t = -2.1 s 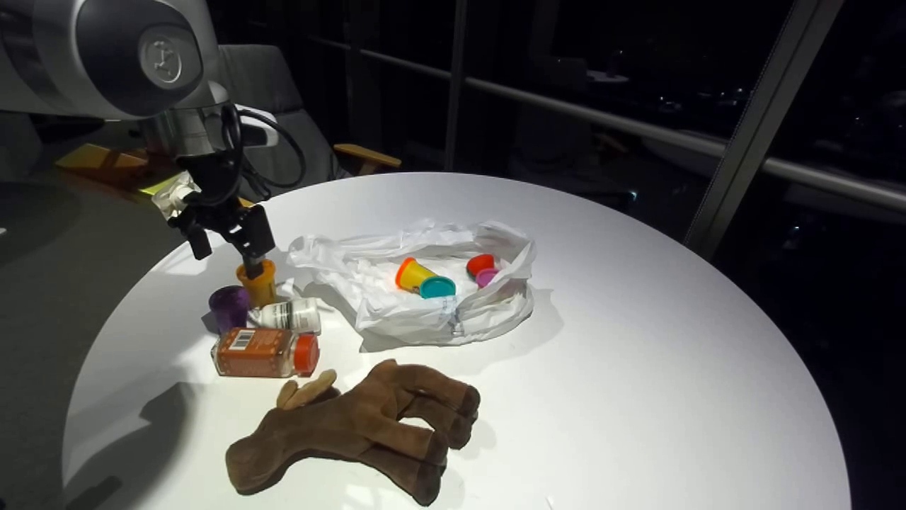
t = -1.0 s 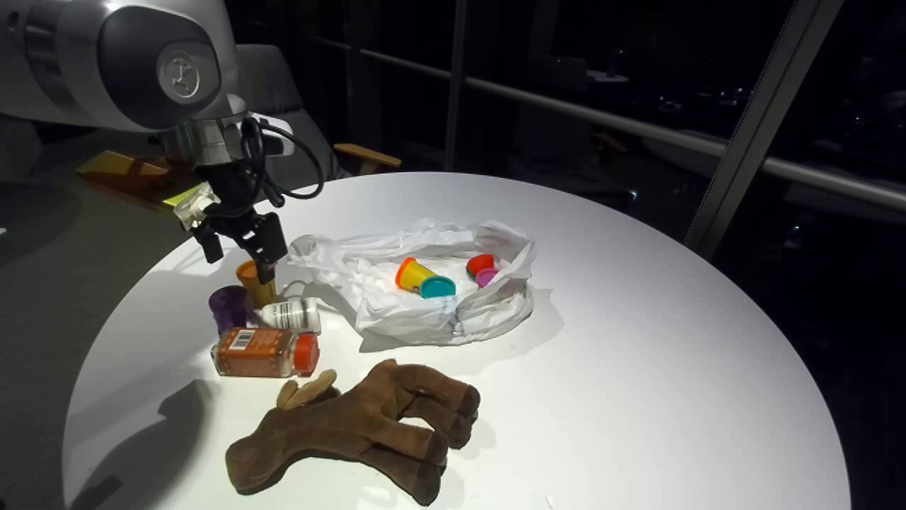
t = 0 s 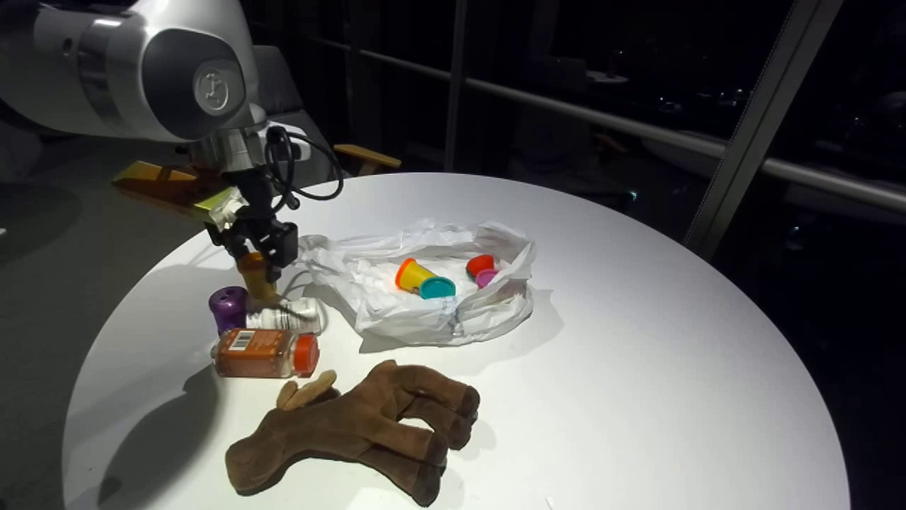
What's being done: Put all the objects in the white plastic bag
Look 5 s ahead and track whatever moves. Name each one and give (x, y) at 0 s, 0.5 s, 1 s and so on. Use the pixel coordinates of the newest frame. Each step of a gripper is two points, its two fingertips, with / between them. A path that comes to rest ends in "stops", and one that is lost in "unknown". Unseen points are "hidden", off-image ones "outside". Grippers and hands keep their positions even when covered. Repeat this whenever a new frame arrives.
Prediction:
yellow play dough tub: (258, 278) (320, 240) (382, 203) (422, 234) (453, 256) stops
black robot gripper: (243, 261)/(273, 276) (304, 225)/(336, 240) (365, 190)/(398, 204) (408, 221)/(437, 234) (433, 234)/(463, 247) (393, 197)/(426, 209) (303, 208)/(325, 220) (233, 267)/(243, 285) (231, 286)/(242, 302) (230, 305)/(241, 320) (227, 305)/(237, 319)

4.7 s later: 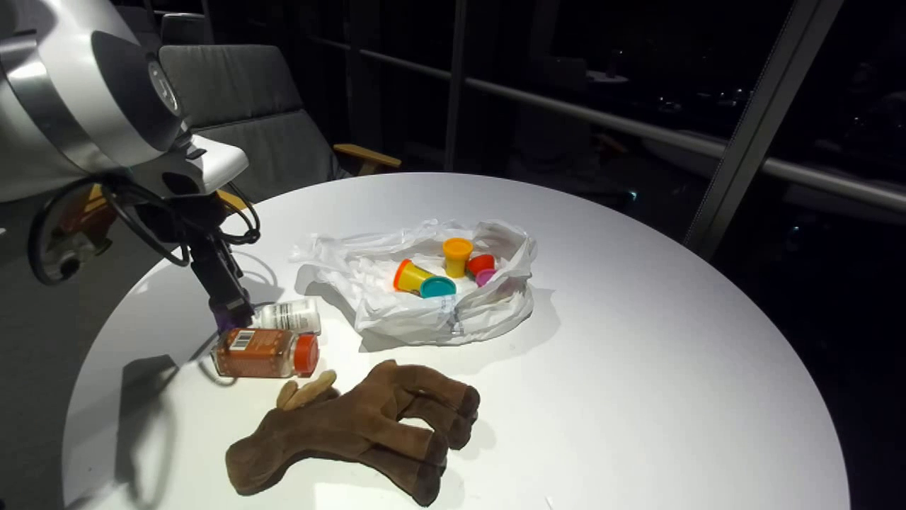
purple play dough tub: (231, 310) (230, 307) (230, 303) (268, 256) (369, 224) (413, 217) (419, 226) (426, 236) (424, 241) (423, 246) (422, 248)
black robot gripper: (229, 312)/(241, 326) (226, 302)/(235, 316) (223, 293)/(229, 306) (260, 243)/(265, 254) (362, 212)/(372, 221) (408, 206)/(419, 215) (414, 218)/(425, 226) (421, 229)/(431, 237) (421, 225)/(432, 236) (421, 219)/(432, 233) (385, 207)/(395, 223)

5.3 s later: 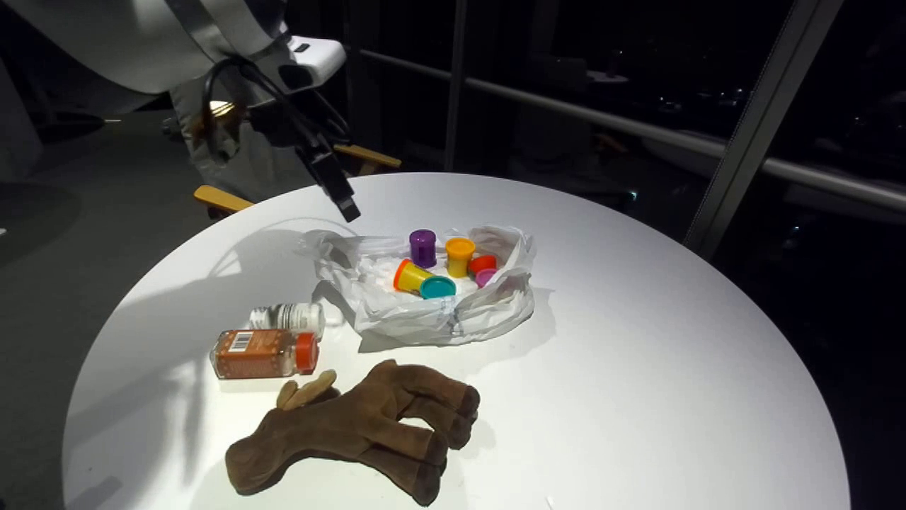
white pill bottle: (287, 320) (287, 320) (303, 311) (320, 301) (323, 299) stops
black robot gripper: (343, 203)/(353, 218) (264, 272)/(272, 292) (252, 289)/(259, 313) (244, 302)/(251, 330) (258, 292)/(259, 324) (274, 280)/(267, 316) (290, 268)/(276, 307) (296, 263)/(279, 304) (303, 259)/(283, 300) (309, 255)/(286, 296) (314, 261)/(290, 302)

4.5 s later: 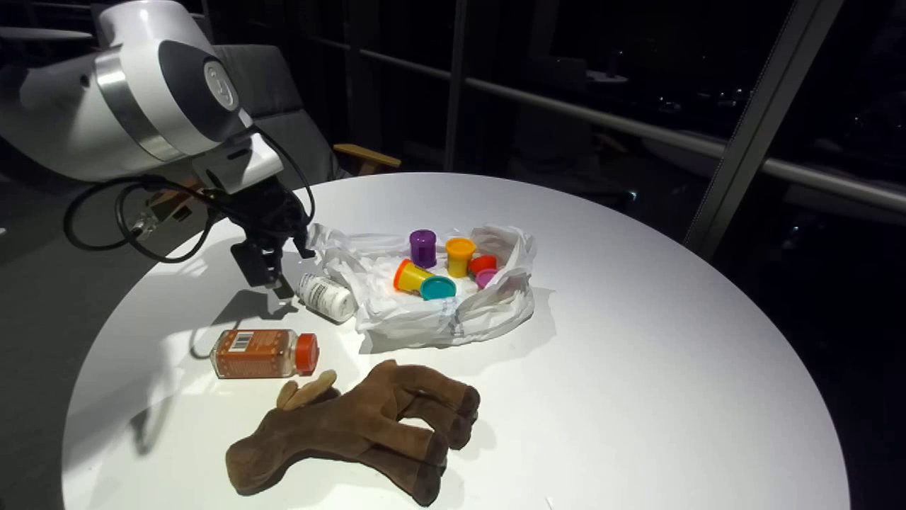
white pill bottle: (327, 297) (327, 297) (327, 297) (327, 297) (327, 297) (324, 291) (313, 249) (316, 195) (335, 172) (350, 171) hidden
black robot gripper: (309, 255)/(286, 296) (313, 261)/(290, 302) (318, 267)/(293, 308) (320, 274)/(297, 312) (314, 285)/(299, 313) (310, 279)/(295, 306) (300, 239)/(281, 262) (306, 186)/(284, 207) (329, 163)/(308, 182) (349, 180)/(329, 199) (357, 202)/(335, 221)

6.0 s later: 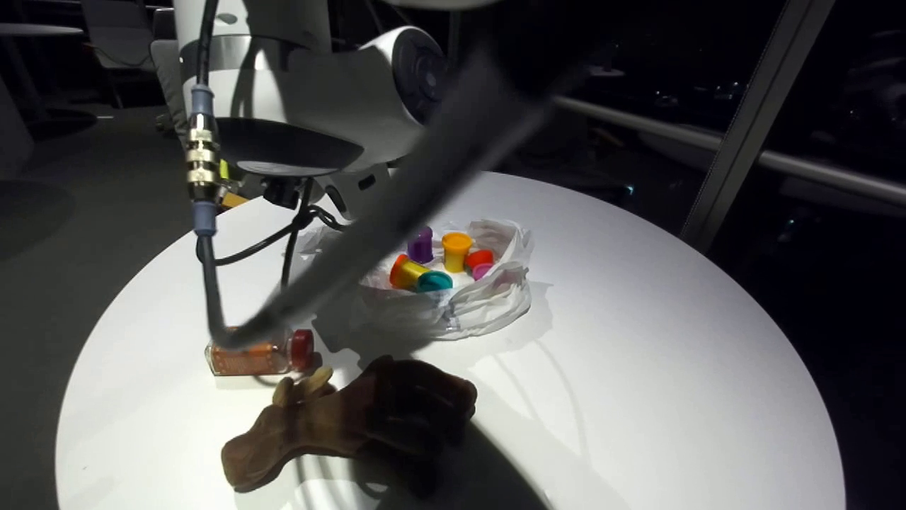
black robot gripper: (371, 198)/(348, 215) (377, 202)/(354, 218) (382, 206)/(358, 222) (381, 214)/(358, 231) (388, 217)/(366, 234) (396, 219)/(376, 236) (405, 221)/(386, 238) (398, 230)/(379, 249) (371, 235)/(351, 254) (367, 239)/(349, 264) (386, 229)/(369, 256)

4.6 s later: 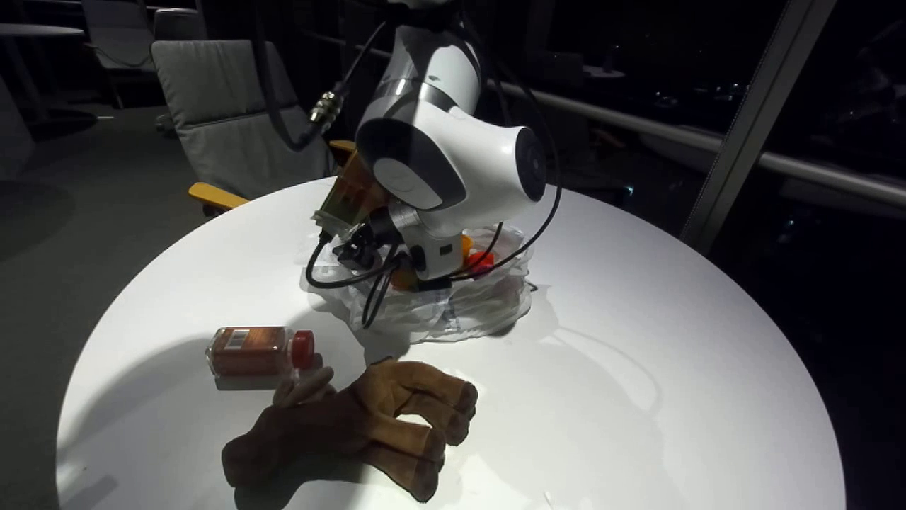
spice jar with red cap: (259, 351) (259, 351) (259, 351) (259, 351) (259, 351) (259, 351) (259, 351) (259, 351) (261, 350) (267, 335) (320, 297)
black robot gripper: (367, 239)/(350, 266) (390, 226)/(373, 253) (385, 220)/(368, 252) (306, 192)/(299, 217) (262, 153)/(262, 173) (269, 217)/(271, 249) (275, 280)/(280, 324) (281, 307)/(280, 362) (269, 334)/(263, 373) (270, 318)/(266, 354) (320, 282)/(322, 312)

